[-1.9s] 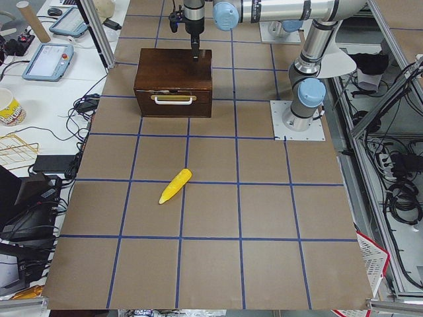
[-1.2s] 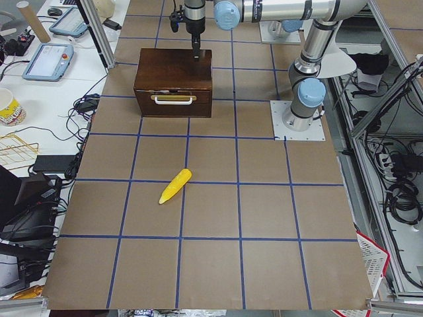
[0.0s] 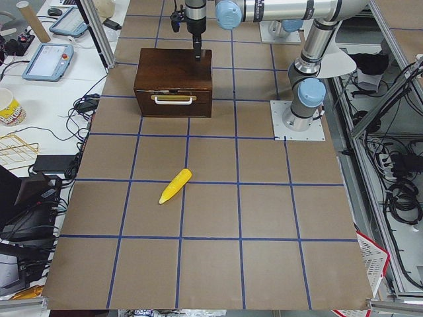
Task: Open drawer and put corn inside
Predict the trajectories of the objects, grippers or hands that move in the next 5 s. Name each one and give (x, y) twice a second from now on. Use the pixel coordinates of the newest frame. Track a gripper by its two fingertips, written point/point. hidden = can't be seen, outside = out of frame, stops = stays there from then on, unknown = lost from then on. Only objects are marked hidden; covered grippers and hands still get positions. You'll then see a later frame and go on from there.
robot's left gripper: (198, 61)/(198, 48) (198, 62)/(197, 48) (198, 63)/(197, 49) (195, 64)/(194, 51) (186, 74)/(186, 59) (177, 94)/(179, 78) (171, 112)/(174, 94) (169, 117)/(171, 99) stops

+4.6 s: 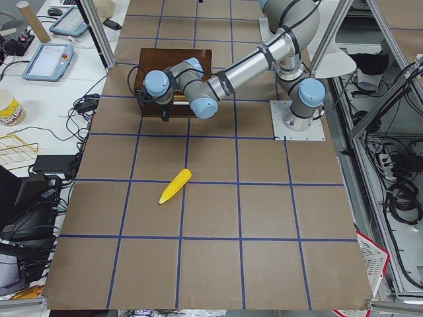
wooden drawer with white handle: (173, 98) (173, 99) (173, 99) (173, 99) (173, 100) (173, 101) (173, 102) (173, 104) stops
robot's left gripper: (168, 116)/(170, 98) (169, 118)/(171, 100) (172, 119)/(173, 101) (173, 120)/(174, 102) (173, 121)/(174, 104) (173, 124)/(175, 106) (173, 127)/(175, 109) (173, 129)/(175, 111) (171, 131)/(173, 112) (171, 132)/(173, 114) (170, 135)/(173, 117)

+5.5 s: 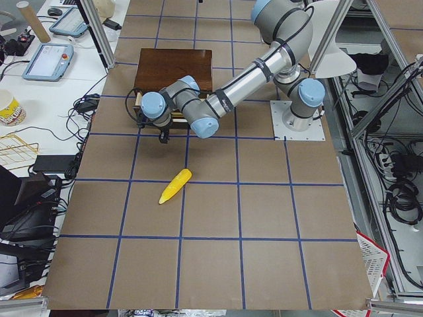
robot's left gripper: (168, 138)/(171, 120) (167, 142)/(169, 123) (167, 144)/(169, 126) (168, 148)/(170, 129) (167, 149)/(168, 129) (167, 158)/(165, 138) (172, 172)/(164, 154) (180, 182)/(168, 167) (185, 183)/(171, 170) (187, 186)/(174, 175) (184, 188)/(175, 180)

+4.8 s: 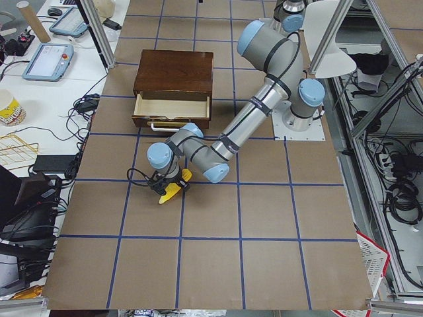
yellow corn cob: (176, 186) (170, 174) (164, 163) (161, 145) (161, 120) (162, 97) (164, 102) (166, 107) (169, 110) (171, 113) (171, 113)
robot's left gripper: (186, 188)/(173, 178) (181, 185)/(175, 180) (170, 171)/(165, 165) (164, 141)/(162, 137) (164, 108)/(163, 104) (167, 100)/(167, 96) (168, 107)/(168, 103) (171, 111)/(171, 106) (174, 114)/(174, 109) (173, 116)/(174, 101) (171, 111)/(173, 95)

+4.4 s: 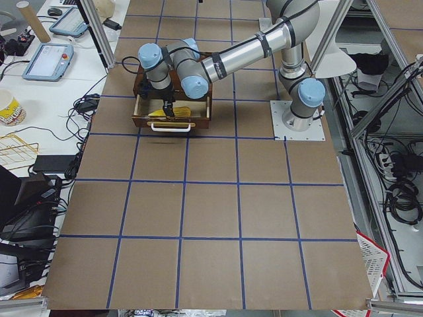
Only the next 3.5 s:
robot's left gripper: (173, 116)/(174, 103) (172, 112)/(173, 97) (169, 97)/(171, 82) (174, 75)/(177, 60) (182, 64)/(184, 50) (188, 62)/(190, 49) (194, 63)/(195, 50) (196, 63)/(197, 50)

